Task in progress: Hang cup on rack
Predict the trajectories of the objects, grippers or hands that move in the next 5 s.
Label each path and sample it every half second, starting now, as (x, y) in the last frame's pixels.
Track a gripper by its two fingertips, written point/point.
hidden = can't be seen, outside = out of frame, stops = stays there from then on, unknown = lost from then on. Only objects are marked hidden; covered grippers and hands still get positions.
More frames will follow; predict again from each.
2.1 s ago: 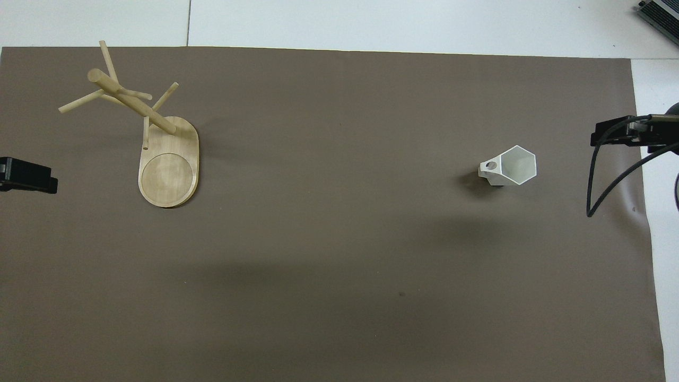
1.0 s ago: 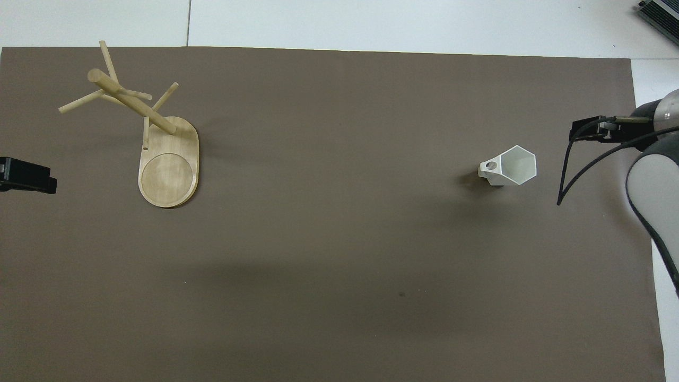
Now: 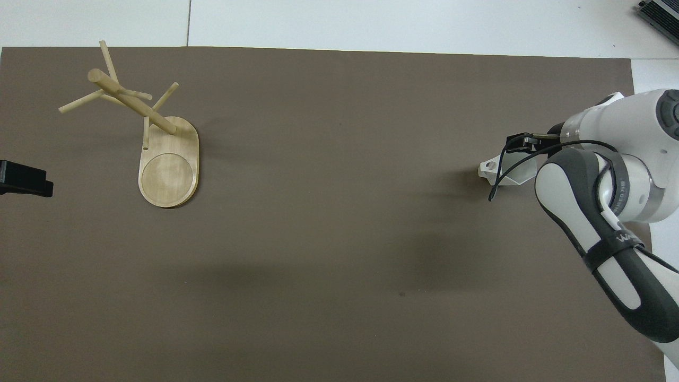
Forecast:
white hexagonal cup: (509, 167) (509, 167) (509, 167) (500, 161) (493, 153) (467, 128) (425, 116) (392, 130) (343, 135) (289, 134) (246, 137)
robot's left gripper: (44, 189)/outside (18, 193)/outside (17, 193)/outside (40, 193)/outside (59, 193)/outside (73, 189)/(14, 183) (116, 196)/(70, 172) (142, 211)/(114, 166) (165, 218)/(152, 163) (202, 225)/(196, 169) (200, 221)/(194, 164)
robot's right gripper: (549, 154)/(511, 149) (555, 166)/(518, 159) (545, 169)/(522, 165) (525, 166)/(520, 164) (520, 162)/(519, 162) (496, 127)/(494, 127) (462, 113)/(460, 113) (425, 125)/(424, 125) (380, 131)/(379, 131) (304, 121)/(302, 121) (289, 133)/(287, 133)

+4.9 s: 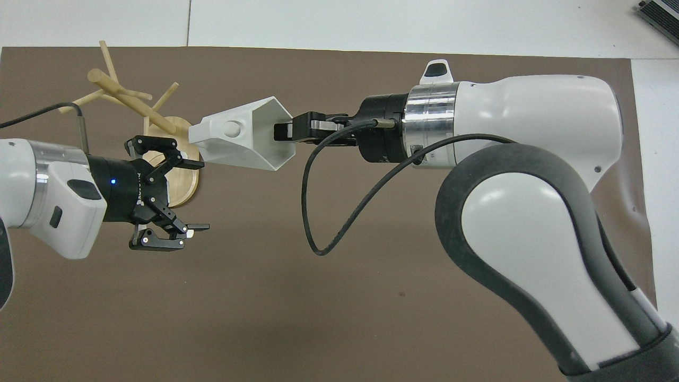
white hexagonal cup: (244, 135) (258, 148) (252, 157) (248, 165) (246, 168) (247, 168) (249, 165) (249, 164) (239, 152) (226, 141) (210, 131)
robot's left gripper: (204, 224)/(199, 167) (191, 208)/(181, 151) (202, 188)/(187, 130) (234, 200)/(220, 142) (240, 199)/(225, 143) (239, 199)/(224, 143) (242, 194)/(230, 150) (242, 195)/(230, 151) (236, 187)/(221, 147) (222, 173)/(200, 138) (225, 161)/(196, 144)
robot's right gripper: (288, 131)/(287, 131) (299, 144)/(297, 144) (292, 151)/(290, 151) (283, 161)/(281, 161) (285, 162)/(283, 162) (285, 162)/(284, 162) (287, 158)/(286, 158) (287, 158)/(286, 158) (297, 154)/(280, 152) (359, 126)/(322, 119) (478, 116)/(437, 112)

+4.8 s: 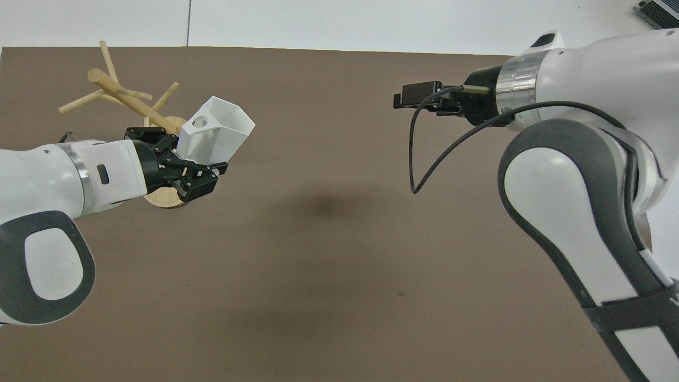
white hexagonal cup: (214, 133) (202, 127) (184, 114) (176, 107) (171, 107) (166, 108) (164, 109) (160, 109) (153, 107) stops
robot's left gripper: (222, 164)/(195, 141) (218, 151)/(190, 144) (202, 131)/(174, 127) (194, 126)/(166, 125) (187, 124)/(160, 123) (187, 124)/(160, 124) (185, 124)/(159, 128) (183, 122)/(158, 129) (174, 120)/(149, 129) (175, 119)/(143, 131) (165, 125)/(128, 133)
robot's right gripper: (443, 110)/(405, 103) (552, 126)/(505, 126) (641, 153)/(586, 146) outside/(630, 173) (677, 180)/(623, 167) (668, 177)/(613, 167) stops

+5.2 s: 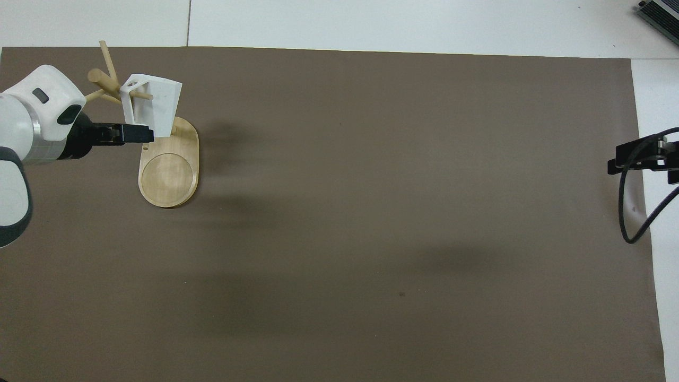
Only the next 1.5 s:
robot's left gripper: (149, 134)/(106, 135) (125, 163)/(74, 157) (96, 157)/(38, 149) (95, 154)/(37, 147)

